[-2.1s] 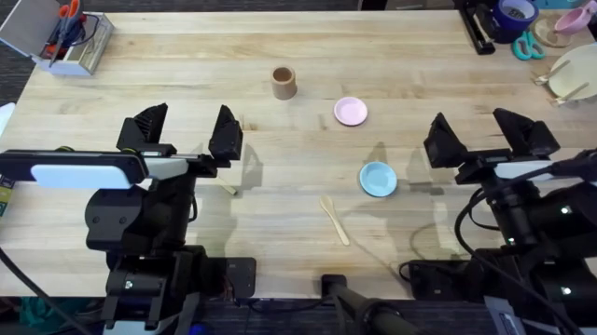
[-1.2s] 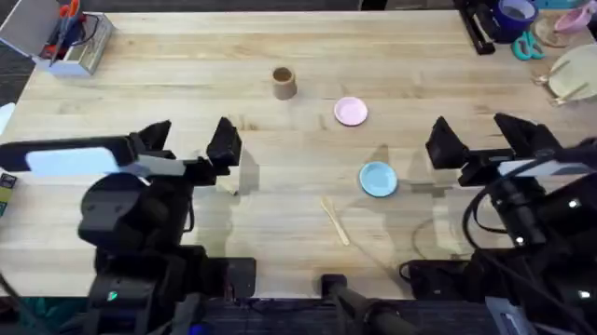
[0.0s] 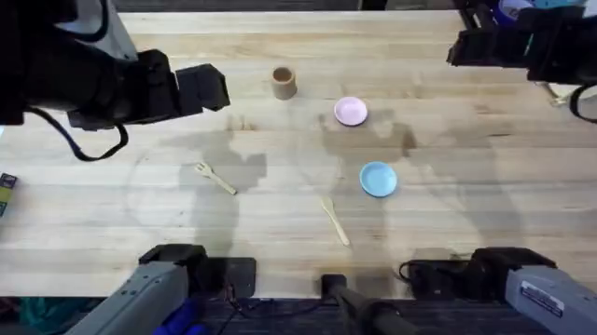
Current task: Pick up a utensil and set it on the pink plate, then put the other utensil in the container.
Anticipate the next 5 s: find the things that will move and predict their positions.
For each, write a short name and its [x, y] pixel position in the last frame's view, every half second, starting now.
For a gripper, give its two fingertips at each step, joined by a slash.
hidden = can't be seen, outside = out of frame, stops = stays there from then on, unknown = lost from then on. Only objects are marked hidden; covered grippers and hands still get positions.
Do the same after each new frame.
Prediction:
wooden fork: [215, 178] [215, 178] [215, 178] [215, 178] [215, 178] [215, 178] [215, 178] [215, 178] [215, 168] [214, 145] [228, 76]
robot's left gripper: [152, 117]/[210, 104] [176, 114]/[229, 98] [178, 145]/[221, 108] [188, 174]/[224, 138] [198, 188]/[230, 155] [203, 194]/[234, 163] [207, 191]/[234, 165] [214, 185]/[227, 171] [224, 175]/[224, 174] [220, 151]/[220, 151] [229, 76]/[229, 76]

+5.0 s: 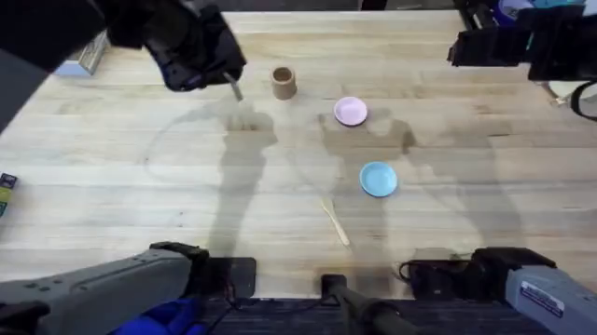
wooden fork: [228, 76] [282, 77] [336, 78] [348, 90] [349, 104] stops
robot's left gripper: [229, 76]/[229, 76] [301, 72]/[301, 72] [344, 75]/[344, 75] [351, 88]/[351, 88] [351, 104]/[351, 104] [351, 104]/[351, 104] [350, 105]/[350, 105] [350, 106]/[350, 106] [348, 106]/[351, 106] [331, 104]/[370, 108] [329, 104]/[369, 109]

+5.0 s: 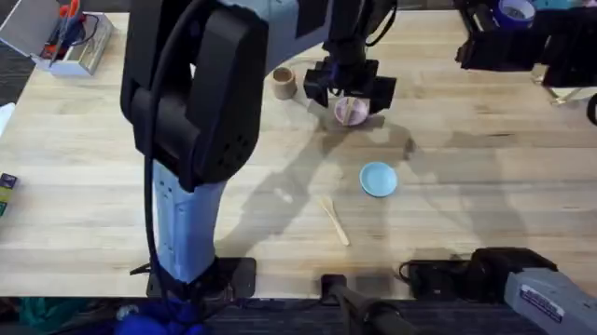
robot's left gripper: [329, 104]/[369, 109] [327, 60]/[370, 68] [279, 39]/[325, 43] [236, 19]/[291, 21] [205, 53]/[262, 58] [146, 86]/[211, 86] [144, 92]/[209, 92] stops
robot's right gripper: [463, 53]/[518, 54] [463, 53]/[518, 54] [463, 53]/[518, 54] [465, 44]/[521, 45] [466, 42]/[522, 43] [455, 42]/[502, 53] [371, 123]/[415, 107] [341, 158]/[391, 141] [329, 173]/[378, 157] [327, 183]/[375, 172] [313, 207]/[357, 190]

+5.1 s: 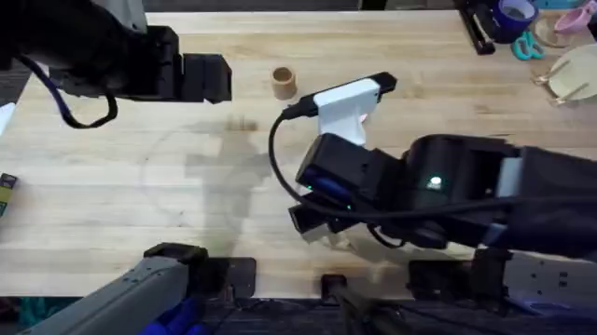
wooden spoon: [335, 220] [335, 220] hidden hidden hidden [326, 222] hidden hidden [336, 96] [339, 55] [329, 14]
robot's left gripper: [143, 94]/[209, 95] [143, 95]/[209, 95] [143, 98]/[208, 98] [143, 98]/[208, 98] [143, 98]/[208, 98] [143, 98]/[208, 98] [143, 100]/[208, 100] [144, 84]/[209, 84] [159, 48]/[218, 64] [182, 12]/[224, 42] [217, 27]/[237, 60]
robot's right gripper: [309, 209]/[353, 192] [303, 214]/[345, 197] [306, 221]/[348, 206] [312, 217]/[343, 207] [323, 213]/[335, 209] [330, 210]/[331, 209] [336, 209]/[336, 209] [331, 150]/[332, 150] [341, 78]/[341, 78] [340, 39]/[340, 39] outside

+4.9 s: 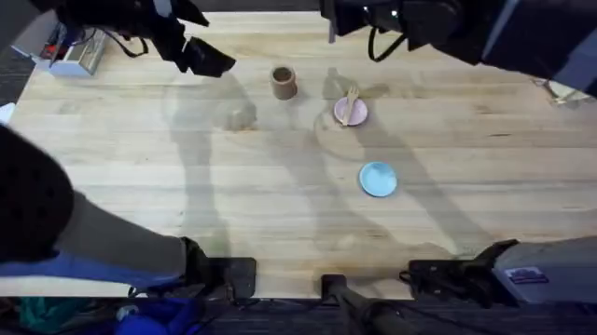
wooden spoon: [331, 16] [320, 5] [312, 1] [299, 9] [294, 12] [289, 8] [286, 17] [270, 39] [261, 53] [261, 62] [262, 70]
robot's left gripper: [210, 23]/[234, 56] [232, 34]/[244, 71] [236, 43]/[246, 79] [234, 34]/[245, 73] [236, 55]/[246, 86] stops
robot's right gripper: outside outside outside [298, 3]/[298, 2] outside outside [288, 7]/[288, 7] [270, 35]/[270, 34] [261, 48]/[261, 48] [260, 58]/[260, 58] [262, 70]/[262, 69]

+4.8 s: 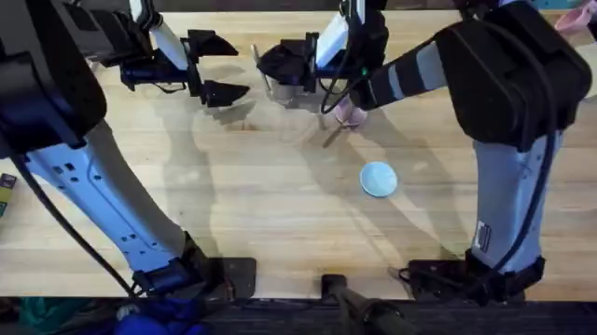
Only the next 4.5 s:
wooden spoon: [261, 69] [262, 72] [261, 66] [264, 50] [273, 41] [275, 49] [277, 57] [279, 65] [278, 68] [276, 71]
robot's right gripper: [261, 62]/[261, 62] [262, 70]/[262, 70] [260, 59]/[260, 59] [265, 44]/[265, 44] [275, 34]/[275, 34] [277, 35]/[277, 35] [279, 54]/[279, 53] [280, 61]/[280, 61] [276, 77]/[284, 46] [280, 77]/[287, 47]

